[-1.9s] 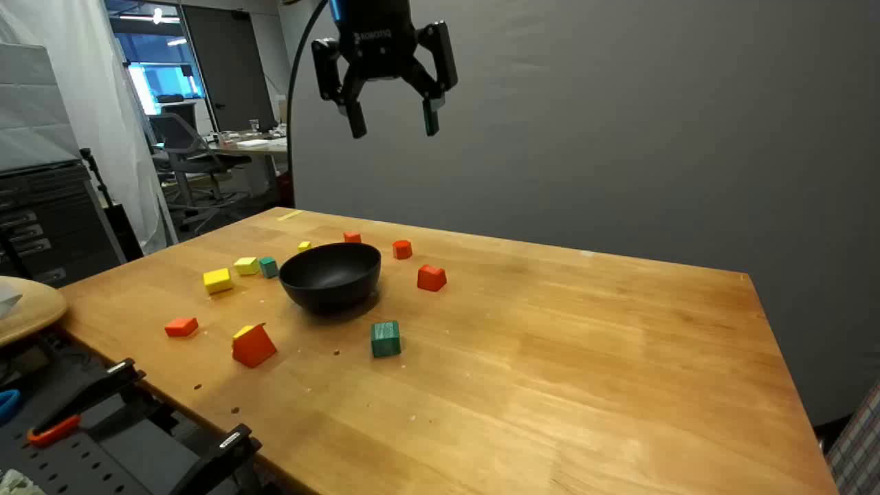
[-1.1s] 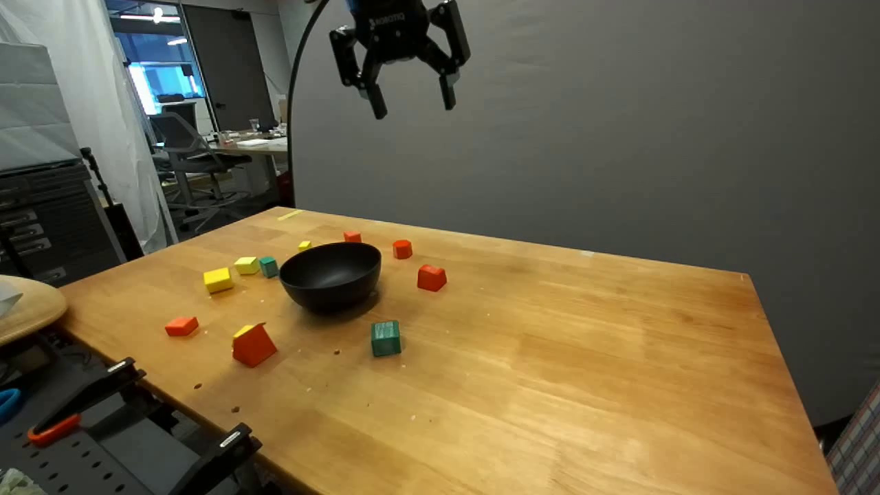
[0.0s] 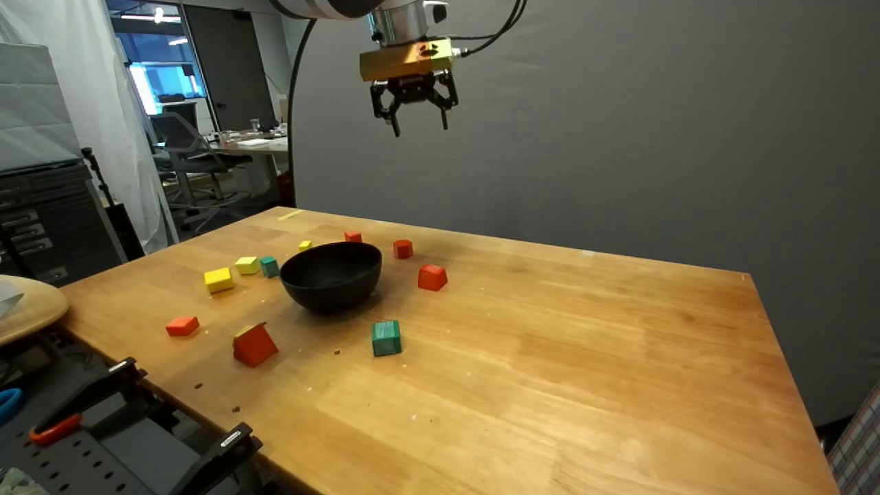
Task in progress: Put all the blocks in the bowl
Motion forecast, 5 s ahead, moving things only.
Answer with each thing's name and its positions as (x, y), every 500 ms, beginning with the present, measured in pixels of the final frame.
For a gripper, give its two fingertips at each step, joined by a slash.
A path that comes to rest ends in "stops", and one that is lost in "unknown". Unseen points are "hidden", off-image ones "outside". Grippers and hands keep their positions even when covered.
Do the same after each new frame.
gripper: (445, 129)/(401, 136) (427, 176)/(383, 179) (417, 221)/(375, 221) (418, 236)/(378, 234) (426, 246)/(389, 245) (426, 244)/(408, 243) (444, 208)/(424, 208) (447, 199)/(408, 196) (433, 232)/(395, 226) (424, 253)/(391, 246) (419, 251)/(407, 249)

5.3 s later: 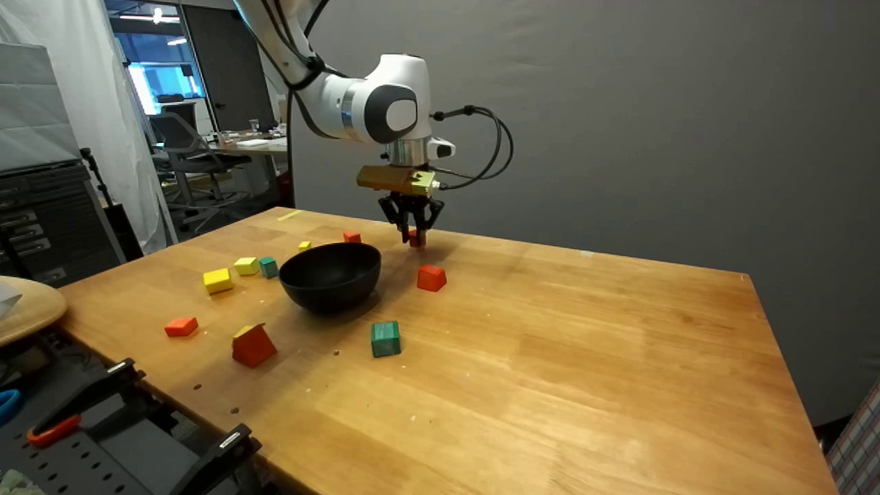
red cylinder block: (417, 238) (415, 242) (415, 242) (415, 242) (422, 241) (429, 241) (414, 209) (380, 228) (335, 283) (341, 285) (346, 287)
gripper: (421, 245)/(408, 243) (419, 228)/(416, 227) (428, 223)/(408, 221) (437, 230)/(400, 226) (435, 242)/(410, 239) (439, 244)/(422, 241) (432, 195)/(414, 195) (380, 222)/(360, 219) (347, 259)/(321, 251) (360, 218)/(313, 214) (352, 187)/(309, 187)

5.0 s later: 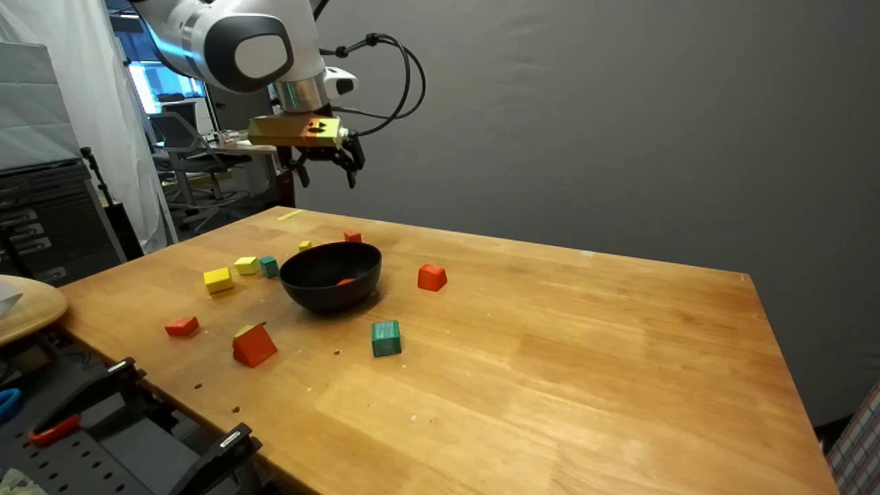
red cube block: (352, 239) (352, 239) (354, 239) (356, 238) (356, 238) (362, 239) (378, 219) (375, 214) (352, 226) (313, 246) (310, 249)
gripper: (352, 187)/(309, 187) (378, 218)/(341, 218) (381, 232)/(346, 233) (380, 230)/(342, 233) (380, 230)/(343, 233) (375, 246)/(358, 247) (389, 228)/(372, 229) (395, 211)/(377, 211) (369, 237)/(345, 237) (323, 259)/(297, 260) (334, 248)/(306, 250)

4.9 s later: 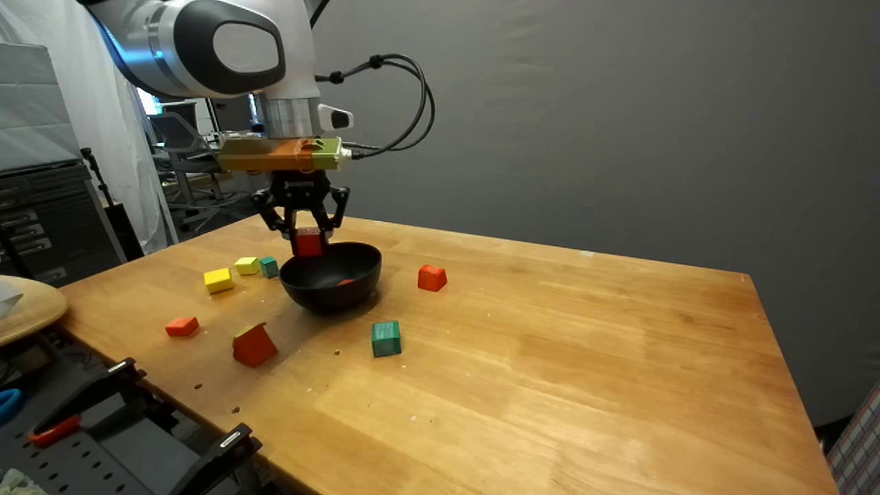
red cube block: (308, 243) (316, 263) (323, 281) stops
small yellow block: hidden hidden (305, 249) (305, 249) (305, 249) (307, 249) (312, 248) (319, 225) (326, 221) (331, 247) (336, 272)
gripper: (325, 252)/(300, 254) (389, 217)/(341, 221) (396, 215)/(344, 221) (334, 184)/(285, 194) (314, 209)/(269, 212) (323, 245)/(286, 247) (319, 249)/(307, 251) (324, 230)/(314, 232) (333, 201)/(321, 203) (320, 228)/(303, 227) (329, 204)/(284, 206)

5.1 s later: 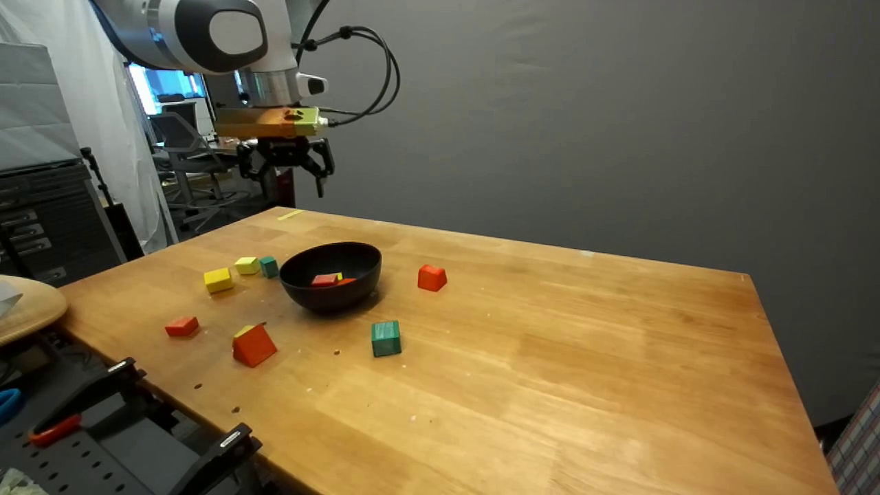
small green cube: (268, 267) (268, 267) (268, 267) (269, 266) (274, 265) (294, 232) (334, 216) (349, 272) stops
gripper: (320, 196)/(271, 199) (292, 212)/(243, 222) (290, 238)/(245, 252) (286, 255)/(249, 267) (282, 265)/(269, 270) (300, 234)/(287, 239) (342, 215)/(328, 221) (350, 227)/(318, 239) (337, 205)/(288, 221) (268, 208)/(217, 219) (274, 236)/(226, 246)

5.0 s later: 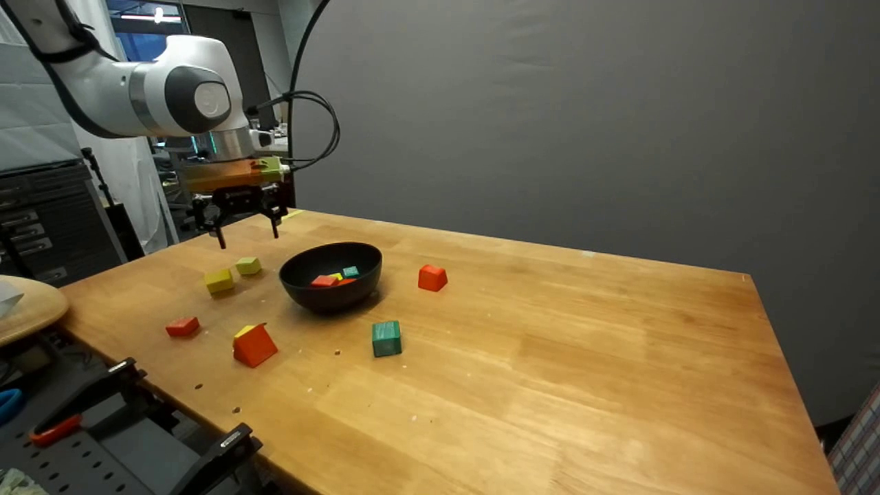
pale yellow block: (247, 265) (247, 265) (247, 265) (249, 261) (249, 258) (247, 258) (247, 257) (264, 215) (319, 195) (339, 220) (325, 260)
gripper: (274, 236)/(226, 246) (249, 255)/(197, 259) (253, 266)/(210, 270) (261, 271)/(243, 274) (262, 265)/(235, 270) (263, 259)/(226, 266) (258, 258)/(240, 262) (274, 218)/(256, 223) (332, 193)/(311, 200) (354, 221)/(331, 229) (333, 222)/(300, 233)

